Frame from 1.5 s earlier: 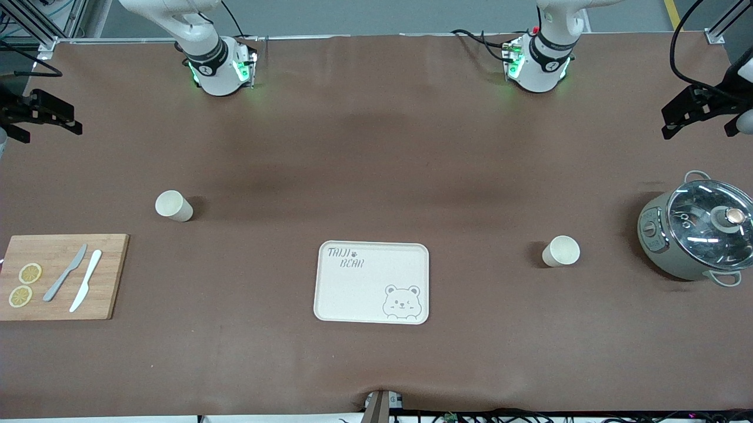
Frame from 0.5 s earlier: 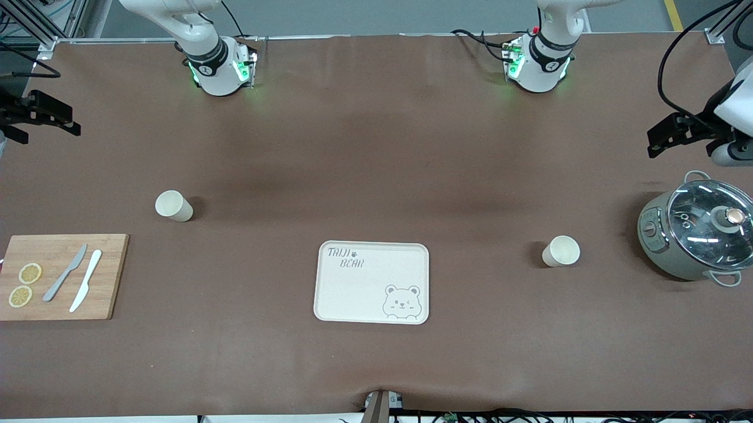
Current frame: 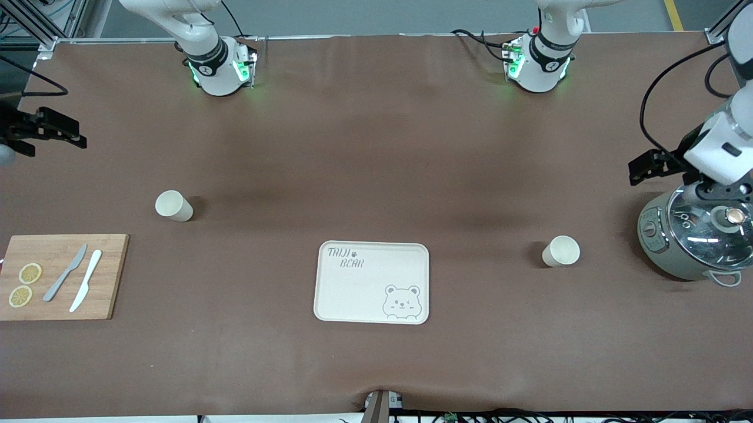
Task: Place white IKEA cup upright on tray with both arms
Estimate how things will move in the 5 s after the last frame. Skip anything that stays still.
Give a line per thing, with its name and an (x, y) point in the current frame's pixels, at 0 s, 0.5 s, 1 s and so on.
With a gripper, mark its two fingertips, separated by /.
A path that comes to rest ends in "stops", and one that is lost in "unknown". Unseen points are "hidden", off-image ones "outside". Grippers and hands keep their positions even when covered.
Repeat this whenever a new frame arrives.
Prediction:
white cup: (174, 206) (174, 206) (174, 206) (174, 206) (174, 206) (174, 206) (174, 205) (172, 203) (171, 200) (178, 199) (212, 204)
white cup: (561, 251) (561, 251) (561, 251) (561, 251) (559, 252) (556, 252) (551, 253) (503, 256) (455, 259) (417, 264) (416, 275)
robot's left gripper: (634, 181)/(682, 180) (610, 216)/(653, 214) (589, 234)/(626, 232) (576, 250)/(603, 248) (571, 250)/(593, 248) (567, 249)/(572, 249) (563, 253)/(565, 253) (514, 263)/(516, 263) (453, 264)/(455, 263) (425, 260)/(426, 260) (422, 272)/(423, 271)
robot's right gripper: (36, 151)/(84, 144) (60, 175)/(103, 169) (80, 192)/(118, 188) (106, 193)/(140, 190) (121, 195)/(153, 193) (127, 197)/(158, 196) (143, 196)/(164, 195) (157, 200)/(159, 200) (157, 198)/(158, 198) (155, 194)/(157, 194) (189, 196)/(190, 196)

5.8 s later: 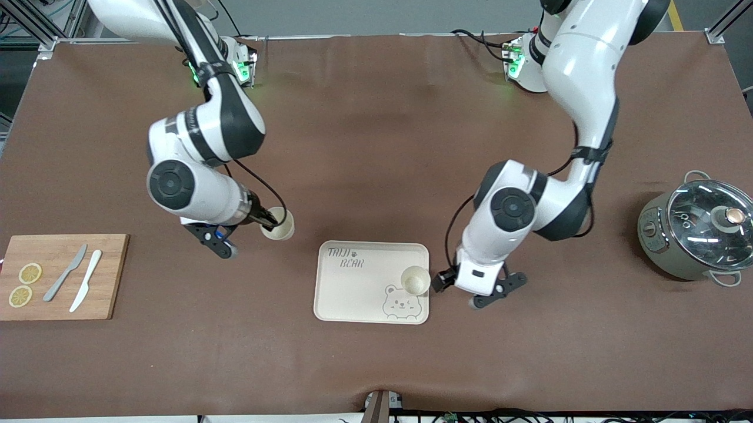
white cup: (278, 223) (312, 243) (330, 254) (340, 258) stops
robot's left gripper: (441, 287)/(470, 272) (506, 279)/(543, 267) (591, 274)/(632, 262) (634, 245)/(680, 237) (640, 217)/(689, 209) (643, 204)/(693, 196) (642, 189)/(692, 182) (639, 177)/(690, 172) (632, 163)/(683, 160) stops
robot's right gripper: (268, 214)/(269, 215) (307, 235)/(308, 236) (322, 245)/(323, 245) (331, 249)/(332, 250) (326, 248)/(334, 257) (305, 225)/(328, 251) (262, 204)/(287, 234) (224, 193)/(255, 218) (161, 179)/(198, 194) (98, 170)/(140, 173) (52, 168)/(96, 164)

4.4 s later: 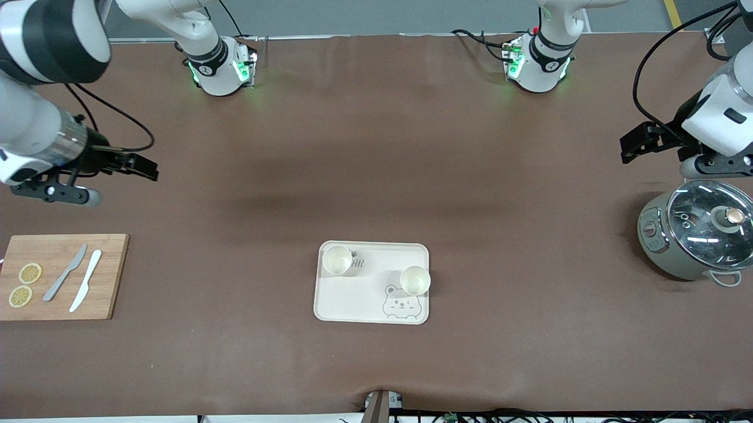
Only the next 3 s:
robot's left gripper: (626, 159)/(678, 157) (628, 158)/(680, 156) (631, 164)/(684, 162) (634, 167)/(687, 164) (640, 168)/(692, 164) stops
robot's right gripper: (115, 170)/(156, 176) (60, 169)/(104, 165) (31, 157)/(77, 153) (28, 146)/(77, 140) (37, 148)/(85, 141) (47, 149)/(97, 141) (55, 151)/(105, 141)

